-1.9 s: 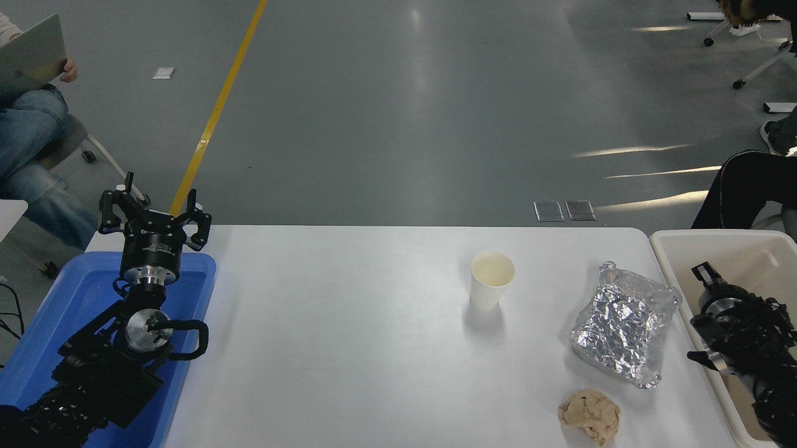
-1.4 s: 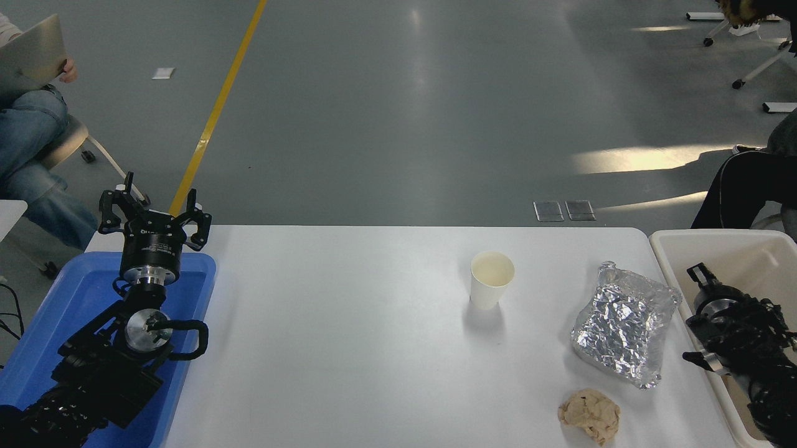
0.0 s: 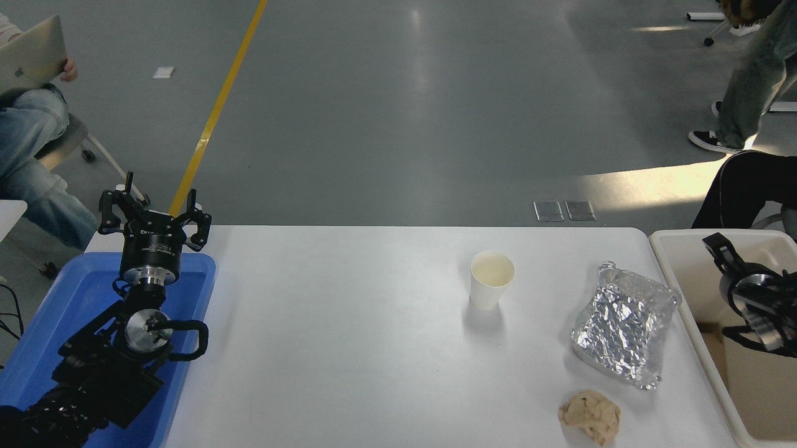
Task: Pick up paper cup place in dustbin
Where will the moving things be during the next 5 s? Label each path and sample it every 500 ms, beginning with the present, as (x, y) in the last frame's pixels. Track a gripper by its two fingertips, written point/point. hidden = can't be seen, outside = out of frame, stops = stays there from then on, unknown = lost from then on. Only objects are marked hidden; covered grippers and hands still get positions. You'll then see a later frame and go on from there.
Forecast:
robot's right gripper: (713, 250)/(739, 293) (750, 207)/(787, 250) (741, 131)/(793, 166) (677, 49)/(738, 83) (624, 90)/(696, 118) (591, 179)/(666, 198) (560, 224)/(631, 237) (533, 226)/(591, 236) (498, 256)/(546, 267) (496, 272)/(540, 280) (504, 279)/(543, 286)

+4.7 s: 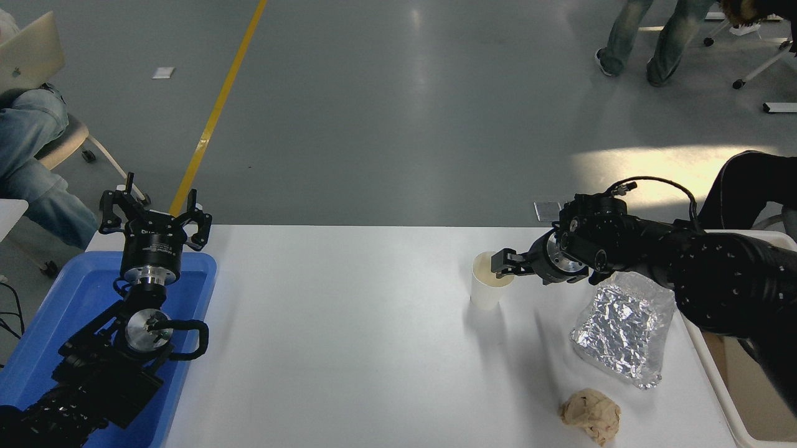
white paper cup: (491, 280) (493, 283) (504, 284) (502, 254) (555, 168) (601, 111) (665, 142) (705, 195) (752, 281) (781, 337) (740, 401)
robot's right gripper: (501, 273)/(542, 280) (522, 287)/(524, 288) (521, 289)/(521, 289) (513, 272)/(513, 272) (574, 189)/(574, 189) (625, 98)/(625, 98) (678, 157)/(678, 157) (726, 205)/(726, 205) (778, 300)/(778, 300) outside outside

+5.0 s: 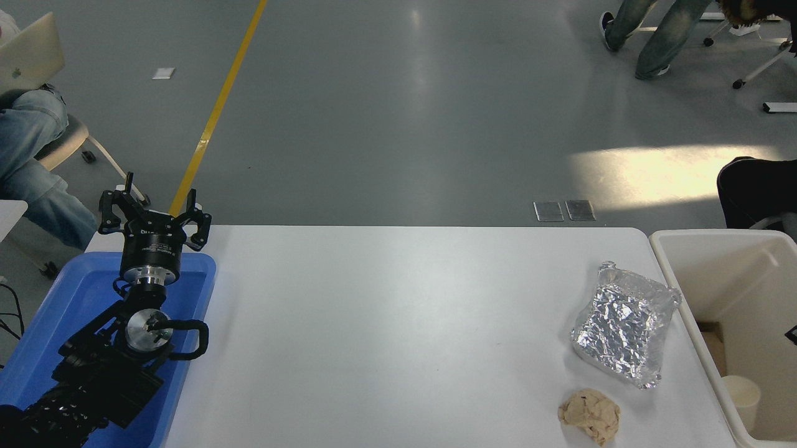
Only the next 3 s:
white paper cup: (739, 403) (741, 434) (741, 434) (737, 431) hidden hidden hidden
robot's right gripper: outside (796, 308)/outside (777, 291)/outside (763, 274)/outside (721, 208)/(778, 236) (645, 141)/(710, 159) (577, 73)/(653, 98)

